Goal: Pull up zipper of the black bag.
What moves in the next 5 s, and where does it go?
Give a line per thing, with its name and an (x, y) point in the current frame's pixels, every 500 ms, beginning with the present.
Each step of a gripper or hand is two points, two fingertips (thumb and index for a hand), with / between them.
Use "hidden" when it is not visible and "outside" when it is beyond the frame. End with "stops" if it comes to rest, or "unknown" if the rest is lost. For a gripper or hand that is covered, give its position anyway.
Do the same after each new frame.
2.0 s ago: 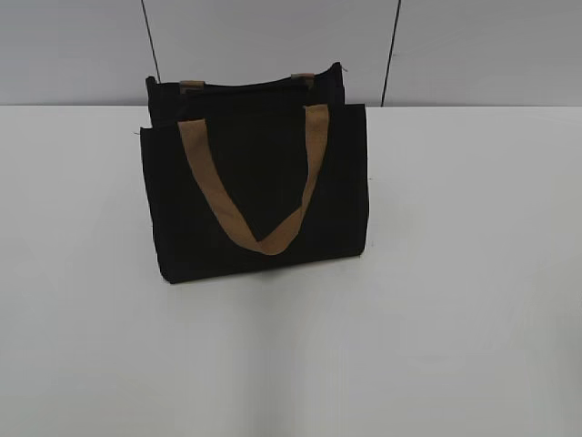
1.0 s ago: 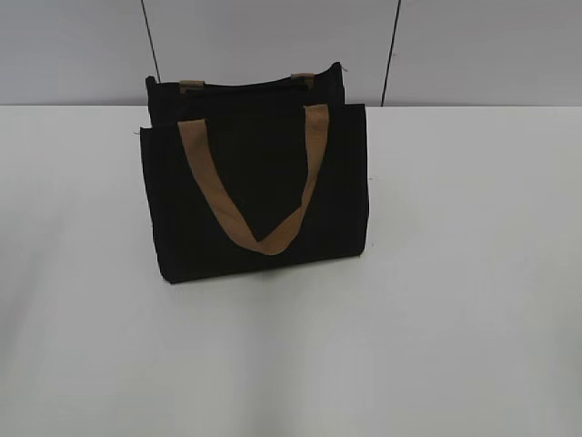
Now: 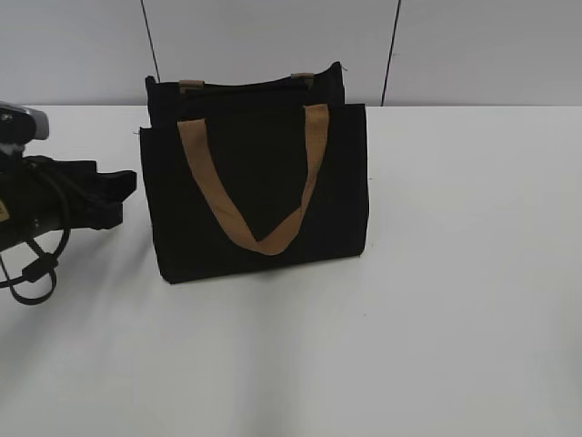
metal zipper pull with ring: hidden hidden hidden hidden hidden (120, 94) (158, 101) (162, 93) (167, 95) stops
robot's left gripper: (97, 168)/(131, 177) (151, 179)/(175, 192) (165, 193)/(183, 204) (172, 188)/(188, 197) (178, 195)/(179, 196) (127, 92)/(129, 92) (120, 49)/(121, 50) (128, 17)/(130, 17) (126, 31)/(128, 31) stops
robot's right gripper: outside outside outside outside outside outside outside outside (487, 196)/(514, 164) (261, 90)/(282, 68) (187, 98)/(207, 78)

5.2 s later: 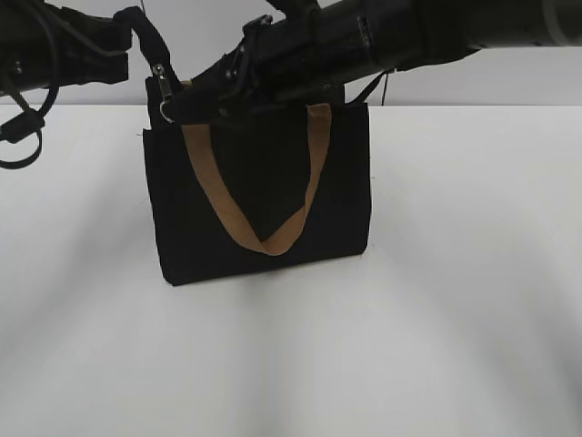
metal zipper pull with ring: (167, 95) (164, 96) (167, 90) (175, 81) (175, 81) (167, 91) stops
robot's left gripper: (126, 32)/(128, 32) (126, 32)/(128, 32) (123, 47)/(125, 47) (113, 78)/(114, 79) (111, 82)/(113, 83) (118, 58)/(120, 59) (118, 33)/(120, 34) stops
robot's right gripper: (180, 104)/(199, 85) (166, 118)/(177, 109) (178, 106)/(178, 106) (190, 89)/(190, 89) (192, 87)/(193, 87) (186, 88)/(199, 84) (182, 110)/(194, 103) (179, 104)/(191, 98) (178, 99)/(191, 94) (176, 100)/(189, 96) (177, 100)/(177, 100)

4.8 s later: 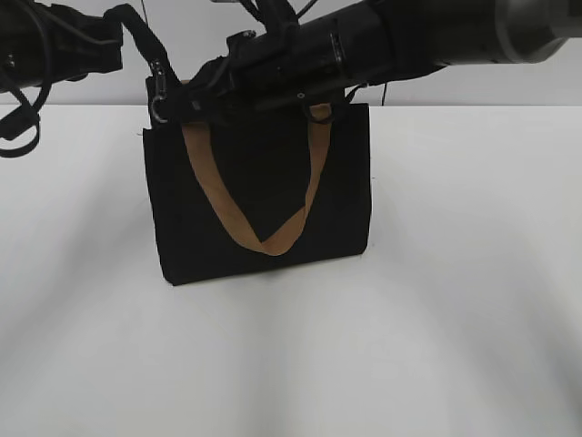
metal zipper pull with ring: (161, 93) (168, 92) (183, 93) (189, 99) (224, 98) (291, 79) (303, 88) (311, 94) stops
robot's left gripper: (117, 30)/(119, 30) (110, 70)/(112, 70) (84, 100)/(86, 101) (62, 121)/(64, 121) (58, 123)/(60, 123) (57, 123)/(59, 124) (56, 124)/(58, 124) (15, 148)/(59, 145) outside outside outside
robot's right gripper: (174, 102)/(176, 101) (189, 101)/(189, 101) (212, 93)/(212, 93) (216, 91)/(216, 91) (247, 98)/(247, 98) (329, 67)/(329, 67) (337, 77)/(337, 77) (350, 73)/(376, 70) (406, 72)/(436, 73) (499, 193)/(528, 180) (239, 53)/outside

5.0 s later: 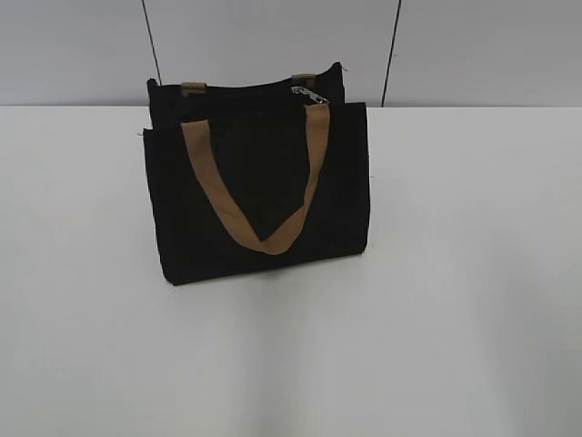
human hand: outside outside outside outside outside outside outside outside outside (321, 90)/(325, 77) (255, 108)/(263, 92)
robot's right gripper: (239, 53)/outside outside stops

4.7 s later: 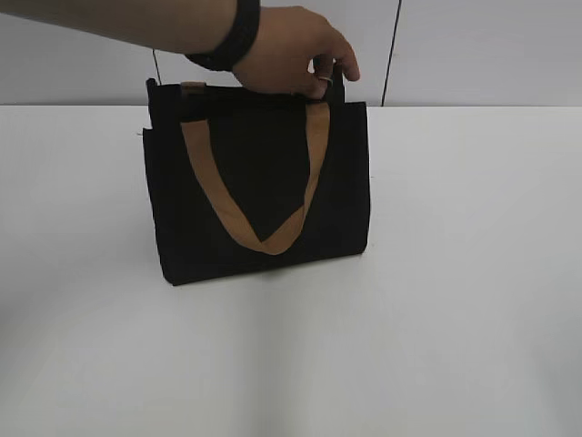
human hand: (321, 90)/(325, 77) (218, 119)/(228, 101) (116, 147)/(131, 124) outside outside outside outside outside outside outside outside

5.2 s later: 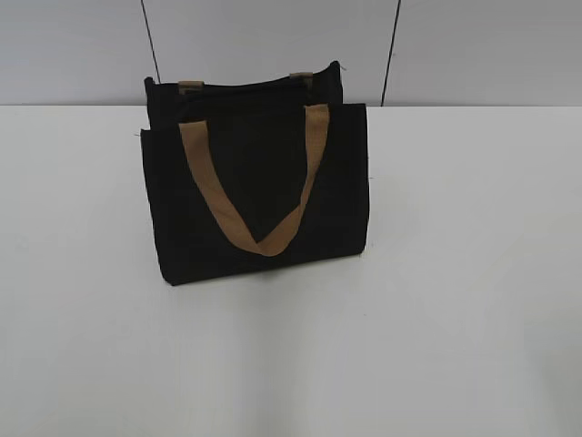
metal zipper pull with ring: hidden hidden hidden hidden hidden hidden (135, 127) (137, 113) (141, 91) (139, 88) (145, 96)
robot's left gripper: outside outside outside/(7, 106) (92, 188)/(133, 200) (155, 198)/(181, 213) (172, 192)/(193, 204) (178, 202)/(180, 203) (121, 89)/(124, 90) (93, 41)/(96, 42) (92, 35)/(94, 35) (113, 47)/(115, 48)
robot's right gripper: outside outside outside outside outside outside outside outside outside outside (433, 127)/(454, 101)

